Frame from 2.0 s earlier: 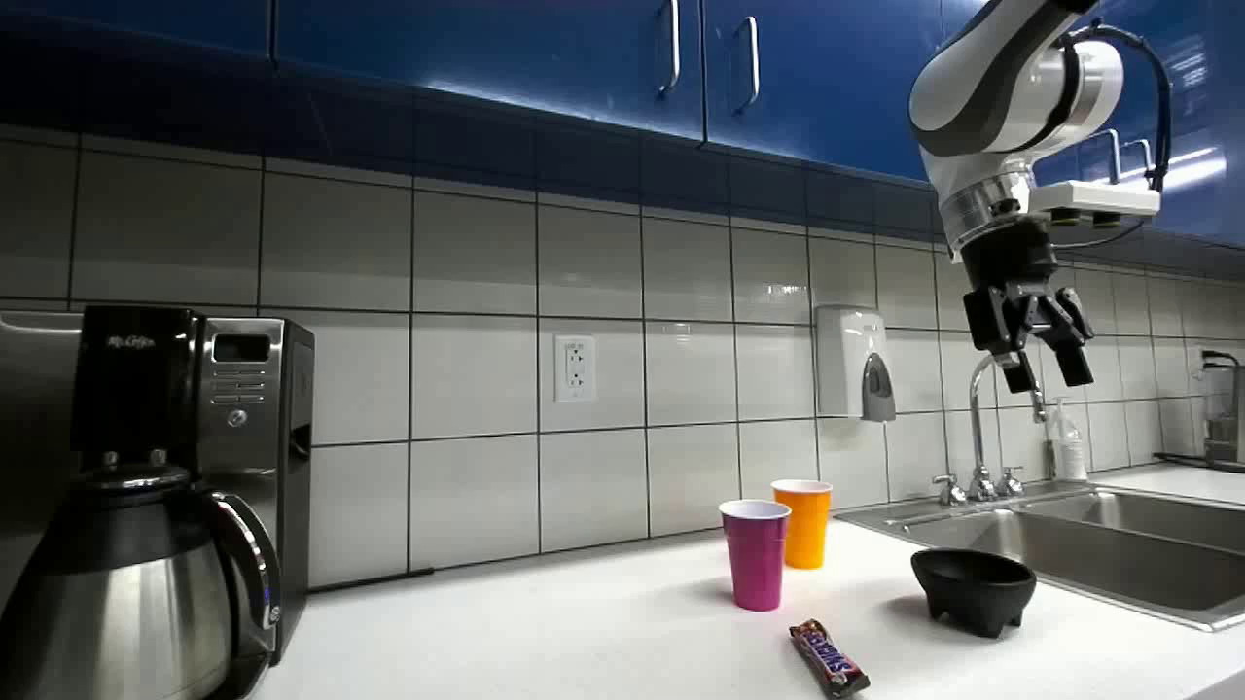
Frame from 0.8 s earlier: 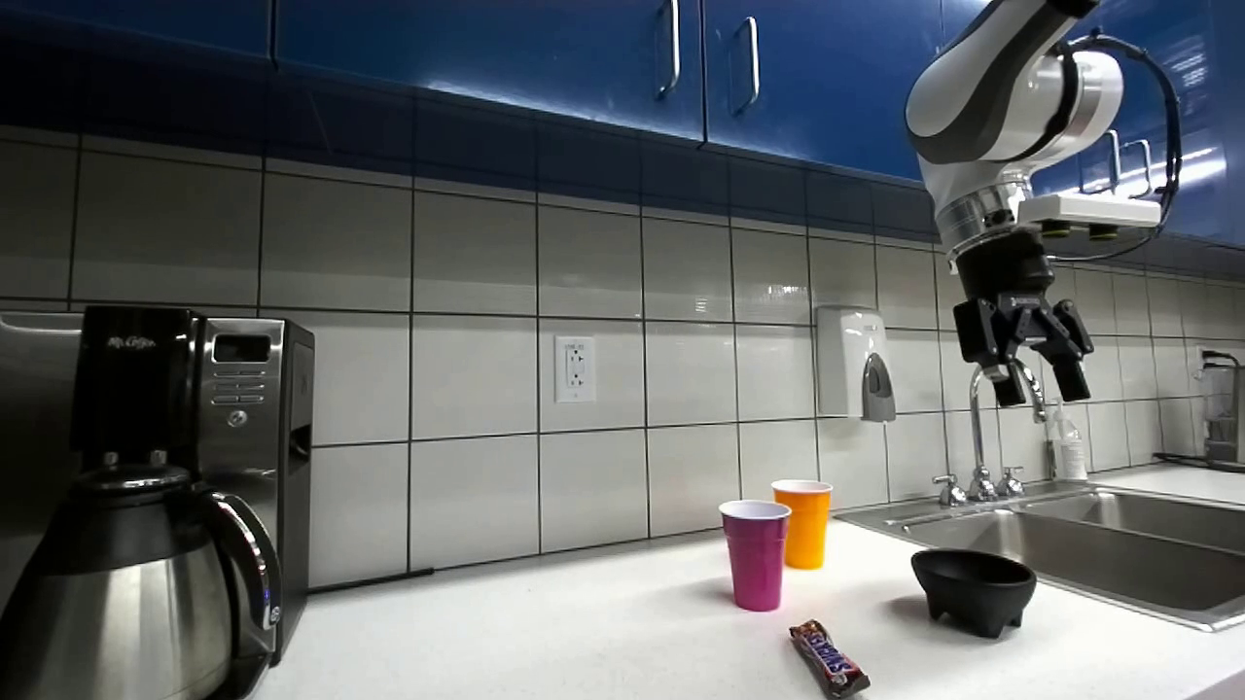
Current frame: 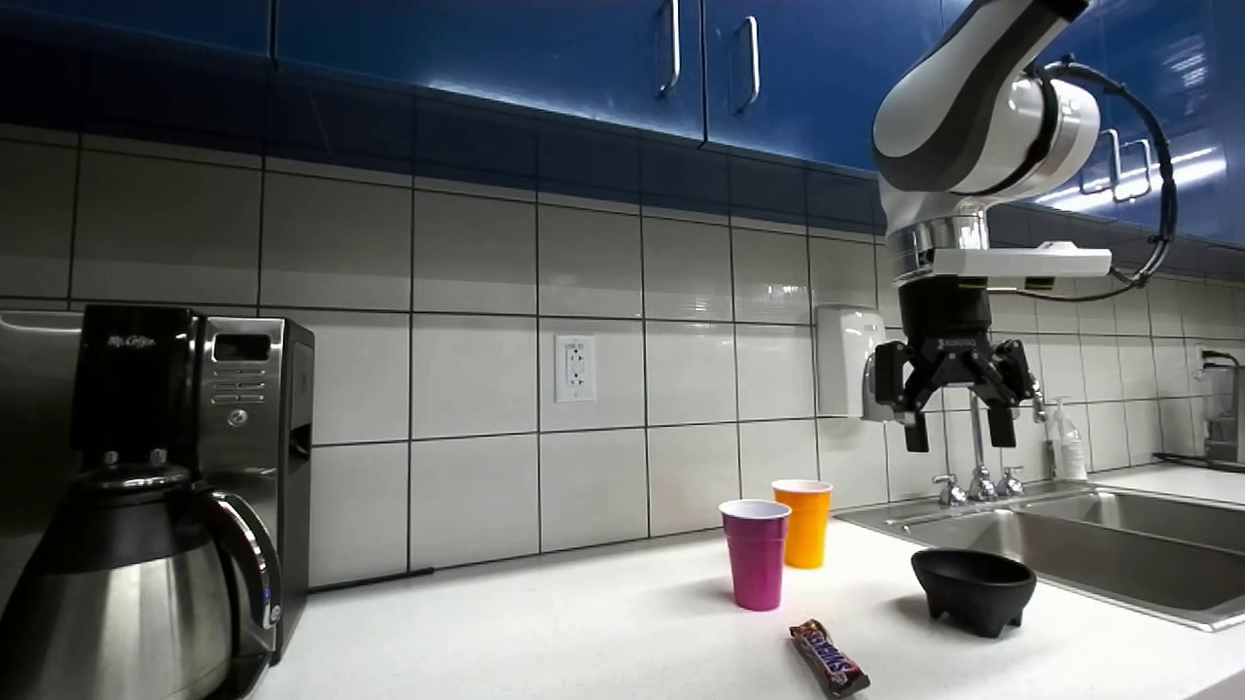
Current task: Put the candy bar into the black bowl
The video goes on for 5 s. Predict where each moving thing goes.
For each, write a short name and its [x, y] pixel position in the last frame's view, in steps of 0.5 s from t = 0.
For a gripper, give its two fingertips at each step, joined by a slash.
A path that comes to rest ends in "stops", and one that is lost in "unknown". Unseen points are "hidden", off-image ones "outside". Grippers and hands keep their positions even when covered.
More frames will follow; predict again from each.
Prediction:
gripper: [998, 447]/[923, 452] [961, 466]/[883, 475] [944, 484]/[860, 496] [928, 511]/[835, 521] [923, 547]/[825, 553] [917, 584]/[818, 588] [901, 595]/[806, 598] [880, 609]/[789, 611] [864, 626]/[775, 628] [868, 639]/[781, 642] [854, 656]/[807, 658]

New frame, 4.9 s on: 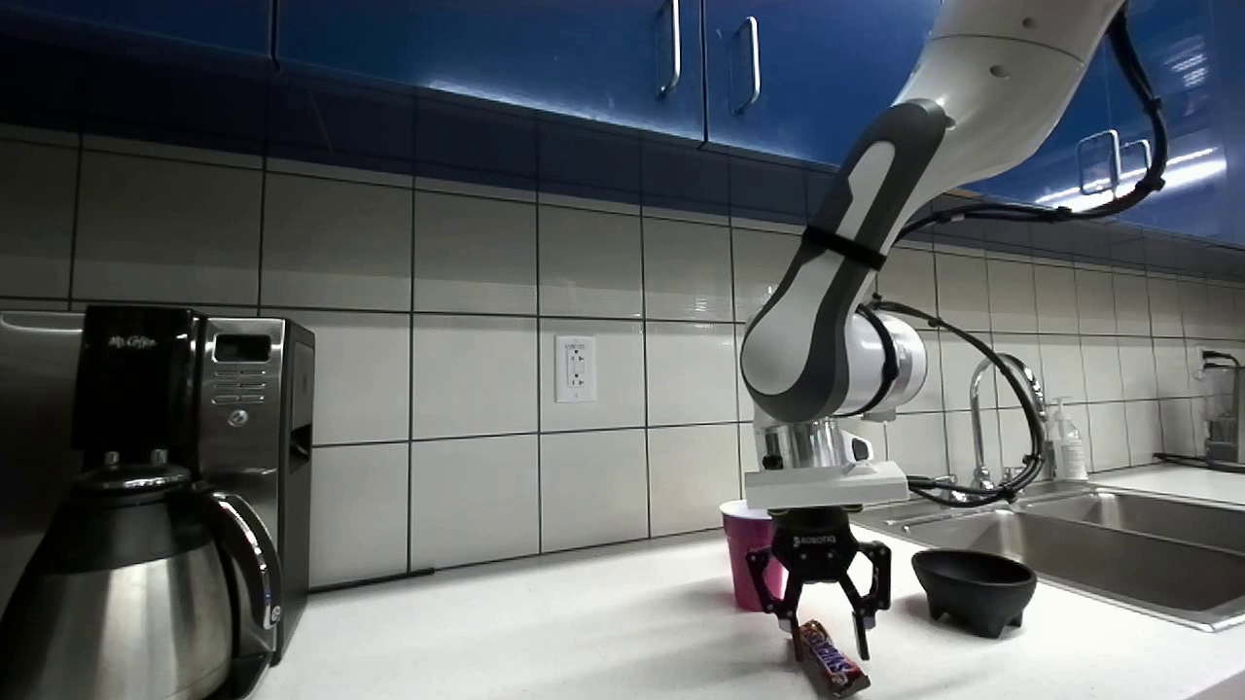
brown wrapped candy bar: [831, 657] [836, 657] [831, 652] [818, 625] [822, 588] [848, 555] [888, 534] [924, 524] [952, 526] [970, 542] [972, 559]
gripper: [860, 653]/[799, 655] [840, 659]/[823, 659] [836, 656]/[820, 657] [817, 626]/[801, 627] [817, 587]/[802, 587] [846, 557]/[831, 556] [891, 531]/[876, 530] [927, 525]/[913, 524] [958, 529]/[944, 528] [974, 547]/[960, 546] [983, 564]/[963, 563]

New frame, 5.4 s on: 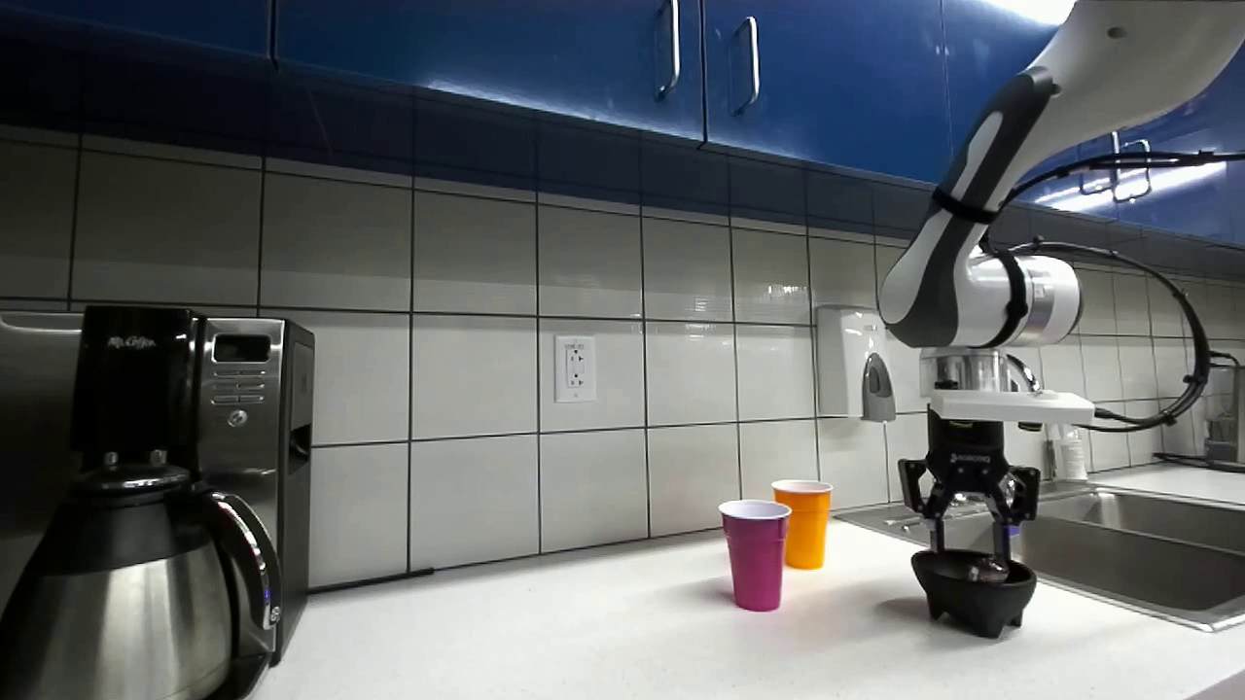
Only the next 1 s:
gripper: [998, 557]/[943, 554] [1005, 537]/[926, 531] [1015, 517]/[936, 513]

